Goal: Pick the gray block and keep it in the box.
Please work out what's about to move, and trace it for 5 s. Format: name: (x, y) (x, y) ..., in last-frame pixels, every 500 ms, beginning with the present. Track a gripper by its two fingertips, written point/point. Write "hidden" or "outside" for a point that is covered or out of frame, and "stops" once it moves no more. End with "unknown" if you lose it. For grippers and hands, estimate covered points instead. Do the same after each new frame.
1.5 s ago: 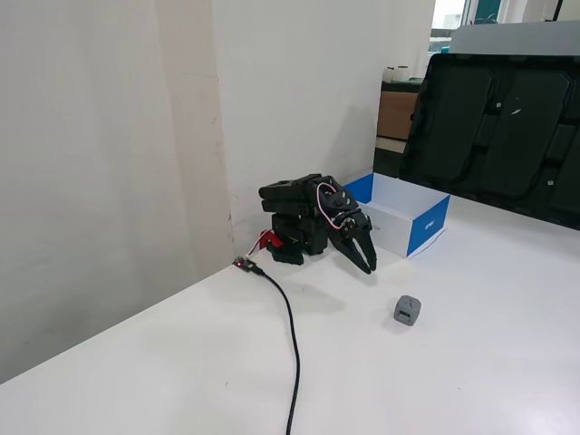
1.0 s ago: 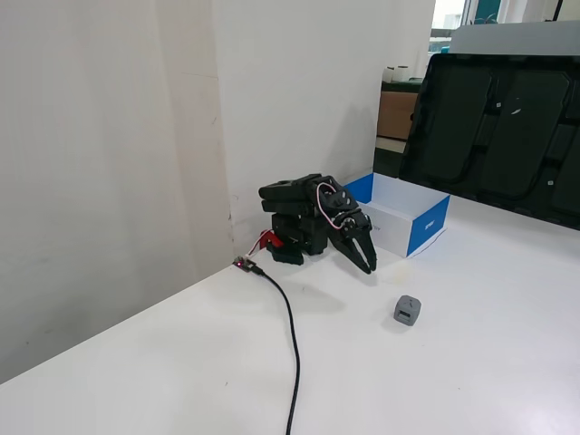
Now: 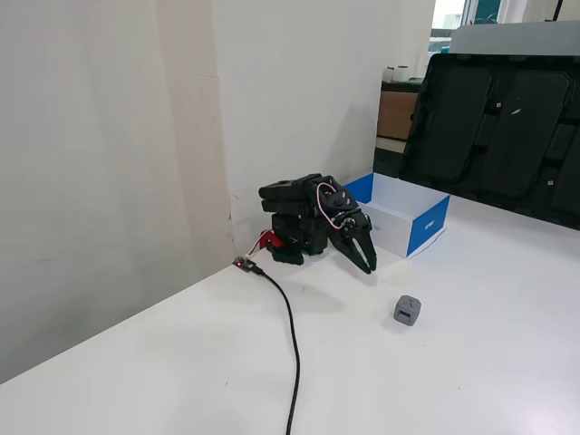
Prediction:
gray block: (407, 310) (407, 310) (407, 310) (407, 310) (407, 310) (407, 310) (407, 310) (407, 310) (405, 308) (402, 305) (420, 276)
black robot gripper: (369, 273)/(374, 269) (368, 272)/(374, 269) (368, 272)/(374, 268) (368, 268)/(374, 266) (369, 271)/(375, 269) (376, 280)/(383, 279) (386, 287)/(413, 289) (390, 298)/(425, 303) (391, 303)/(422, 308) (391, 307)/(417, 311) (411, 282)/(435, 283)

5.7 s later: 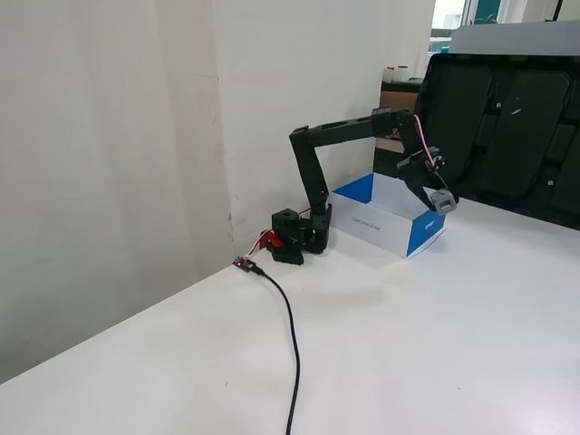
gray block: (442, 201) (419, 181) (403, 176) hidden hidden hidden hidden hidden hidden hidden hidden
black robot gripper: (434, 210)/(456, 202) (412, 190)/(427, 183) (398, 183)/(410, 176) (401, 191)/(412, 180) (416, 212)/(424, 208) (404, 248)/(411, 246) (383, 274)/(390, 273) (374, 278)/(380, 276) (369, 275)/(375, 273) (365, 275)/(370, 272) (363, 275)/(369, 273)

